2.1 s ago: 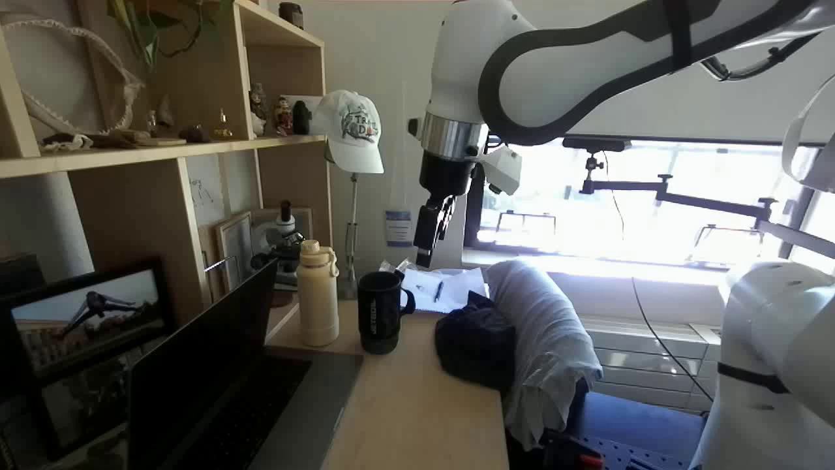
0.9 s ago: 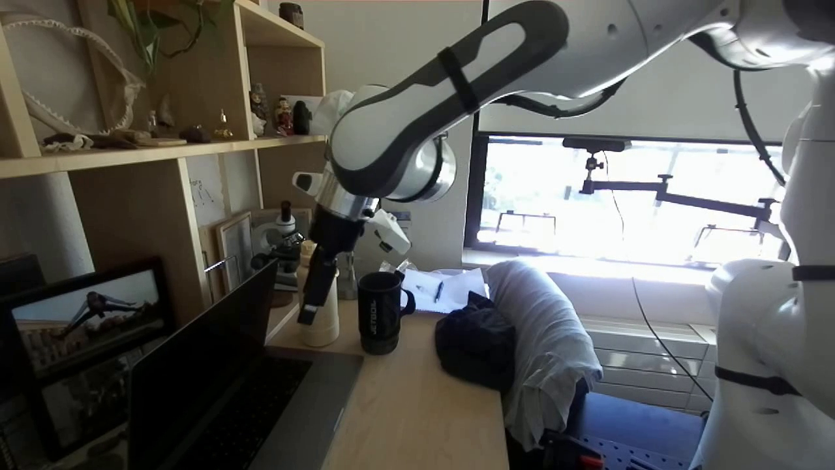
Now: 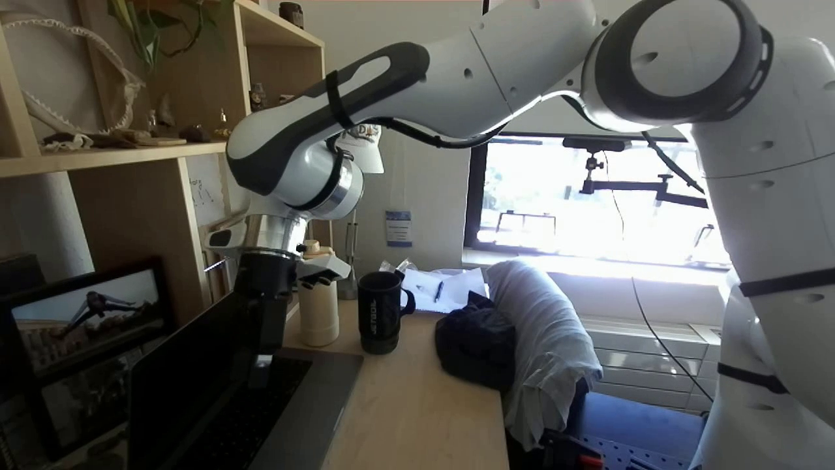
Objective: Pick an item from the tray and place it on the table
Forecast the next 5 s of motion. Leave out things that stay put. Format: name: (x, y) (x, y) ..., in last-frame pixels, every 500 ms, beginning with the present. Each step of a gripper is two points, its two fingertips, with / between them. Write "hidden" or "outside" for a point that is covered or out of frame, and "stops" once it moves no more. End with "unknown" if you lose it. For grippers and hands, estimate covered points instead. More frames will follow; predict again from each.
gripper: (237, 378)/(255, 386) (230, 416)/(254, 415) (221, 436)/(247, 435) (238, 464)/(266, 463) outside outside outside outside outside outside outside

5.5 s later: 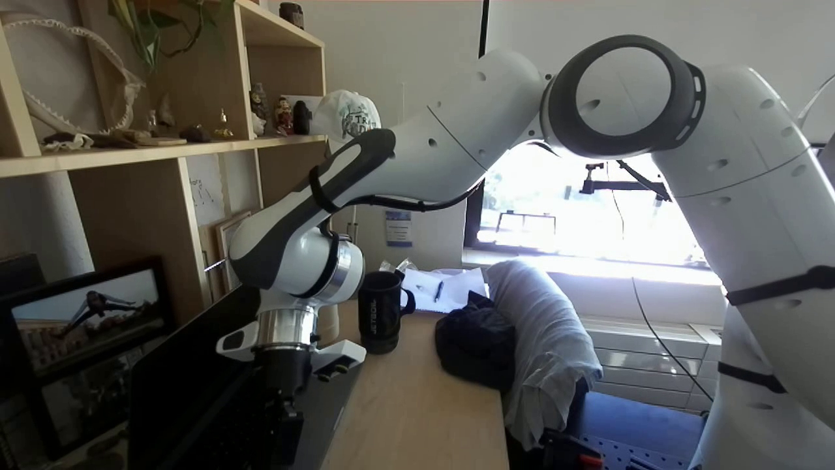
round clear container with blue-rimmed lid: hidden (303, 469) (355, 469) (384, 468) (408, 467) (432, 465) (417, 449) (401, 431) (393, 425) (393, 430) (390, 435)
gripper: outside outside (333, 457)/(337, 456) (377, 449)/(381, 448) (404, 441)/(406, 442) (437, 422)/(437, 424) (427, 391)/(424, 392) (426, 383)/(421, 382) (431, 395)/(425, 394) (432, 398)/(425, 397) (442, 396)/(421, 392)

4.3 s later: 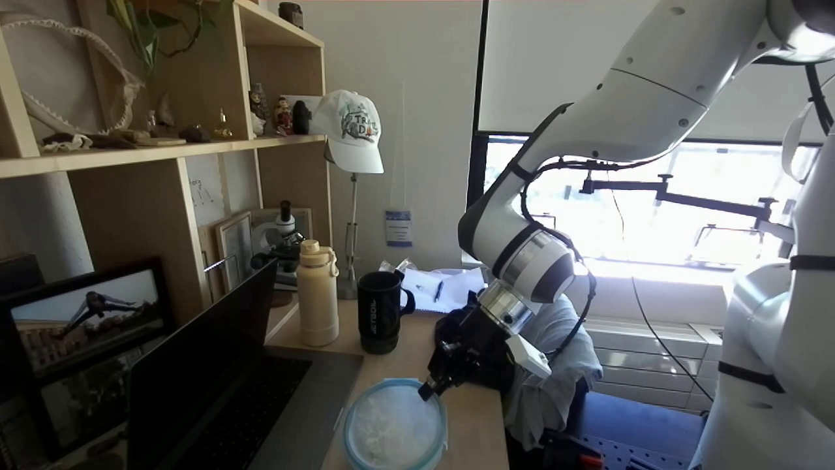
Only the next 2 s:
gripper: (432, 398)/(426, 397) (438, 396)/(421, 393) (447, 397)/(423, 400) (446, 399)/(427, 425) (461, 315)/(451, 342)

